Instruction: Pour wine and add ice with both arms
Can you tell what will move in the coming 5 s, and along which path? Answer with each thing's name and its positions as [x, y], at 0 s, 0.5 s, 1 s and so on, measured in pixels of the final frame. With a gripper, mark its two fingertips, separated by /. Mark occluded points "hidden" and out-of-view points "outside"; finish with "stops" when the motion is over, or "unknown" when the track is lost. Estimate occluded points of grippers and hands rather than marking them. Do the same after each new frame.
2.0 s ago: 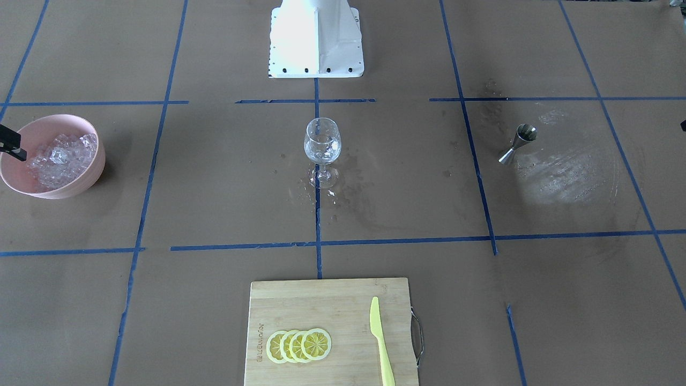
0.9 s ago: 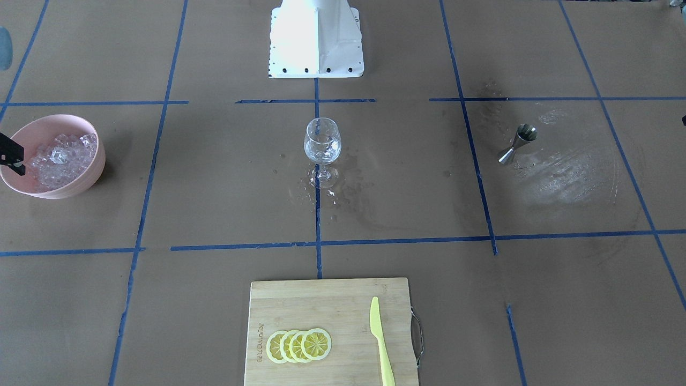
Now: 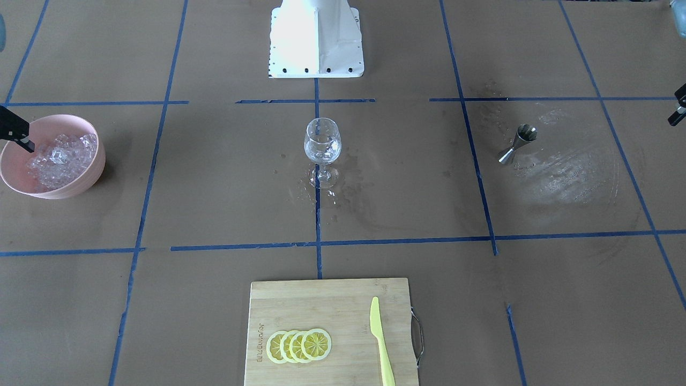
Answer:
robot's left gripper: outside/[674, 123] [639, 136]/[603, 118] [595, 128]/[562, 115] [558, 126]/[526, 115] [538, 119]/[507, 109] [531, 123]/[500, 117] [534, 131]/[502, 127] [537, 137]/[504, 135] [532, 146]/[499, 144] [528, 150]/[500, 150] [520, 155]/[502, 154]
robot's right gripper: [31, 150]/outside [41, 144]/outside [46, 142]/[3, 156] [50, 139]/[8, 155] stops

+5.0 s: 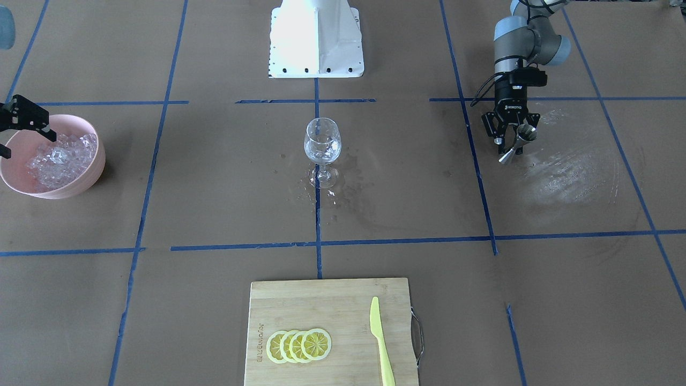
steel jigger: [518, 143] [517, 143] [516, 143] [504, 135] [491, 125] [475, 116] [439, 111] [406, 106] [379, 105] [360, 104] [356, 105]
robot's left gripper: [520, 155]/[503, 154] [524, 155]/[504, 154] [520, 155]/[506, 155] [519, 152]/[511, 151] [508, 140]/[499, 138] [473, 132]/[464, 129] [431, 127]/[421, 124] [408, 121]/[398, 119] [374, 118]/[365, 116] [365, 119]/[358, 117] [362, 118]/[356, 116]

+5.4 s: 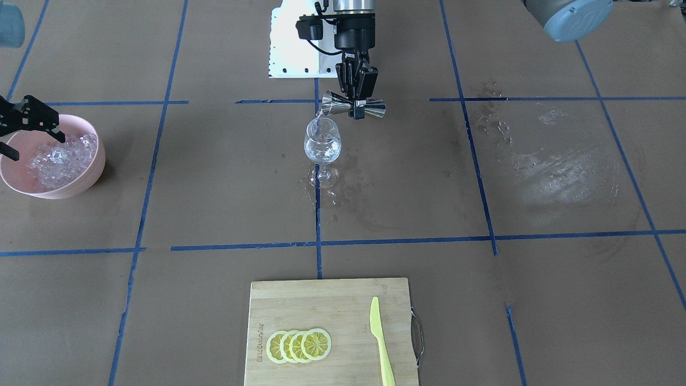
steel jigger: [353, 106] [353, 108] [354, 110] [353, 117] [352, 115] [362, 114] [391, 119] [451, 132] [489, 143] [499, 148] [508, 153]
robot's left gripper: [359, 118]/[354, 116] [360, 115]/[357, 113] [359, 120]/[357, 118] [361, 130]/[359, 128] [357, 127]/[356, 124] [377, 125]/[374, 123] [402, 139]/[395, 137] [452, 149]/[443, 148] [514, 162]/[505, 160] [520, 162]/[511, 161] [507, 167]/[499, 165]

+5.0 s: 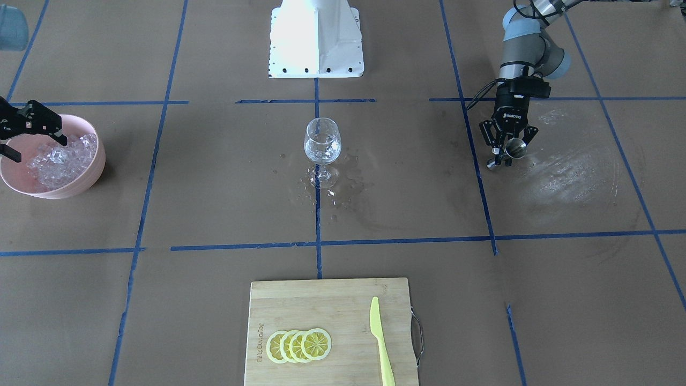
clear ice cube: [61, 153] [61, 153] [61, 153] [61, 153] [61, 153] [61, 153] [61, 153] [61, 153] [71, 150] [96, 143] [120, 136]
robot's left gripper: [507, 167]/[499, 166] [506, 167]/[497, 166] [516, 161]/[483, 155] [520, 157]/[485, 151] [536, 132]/[502, 124] [590, 125]/[552, 117] [621, 128]/[582, 118] [627, 129]/[587, 119] [627, 129]/[587, 119] [628, 129]/[588, 119] [650, 127]/[608, 118]
robot's right gripper: [65, 144]/[22, 159] [65, 143]/[23, 159] [67, 143]/[24, 158] [69, 143]/[26, 158] [71, 142]/[28, 158] [101, 143]/[61, 152] [89, 140]/[49, 146] [81, 148]/[43, 153] [72, 155]/[52, 158] [69, 151]/[59, 152] [107, 135]/[97, 137]

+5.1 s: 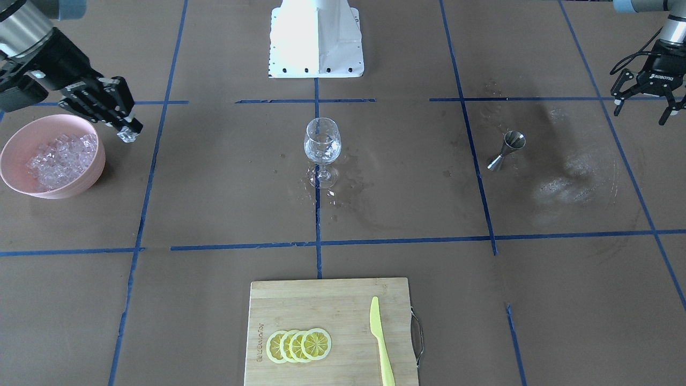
clear ice cube: [128, 134] [232, 120] [302, 117] [316, 136] [323, 146] stops
robot's left gripper: [660, 124]/[618, 116] outside/[649, 118] outside/[654, 118] outside/[657, 116] outside/[659, 118] outside/[664, 124] outside outside outside outside outside
robot's right gripper: [138, 132]/[130, 134] [257, 116]/[248, 118] [325, 110]/[315, 111] [334, 116]/[321, 118] [314, 120]/[276, 123] [180, 143]/[138, 147] [47, 149]/outside outside [0, 133]/outside [2, 151]/outside [5, 164]/outside

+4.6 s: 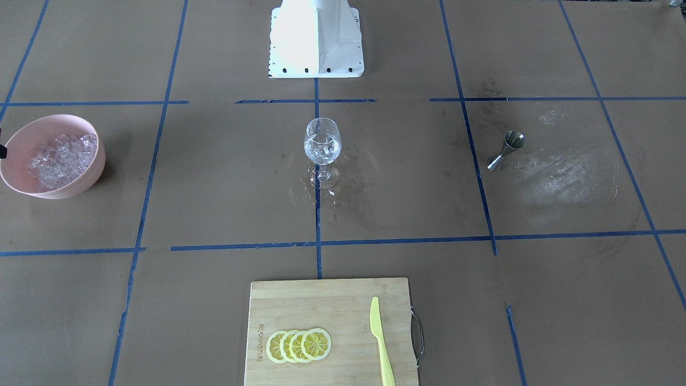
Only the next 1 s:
robot's right gripper: [3, 154]/outside outside outside

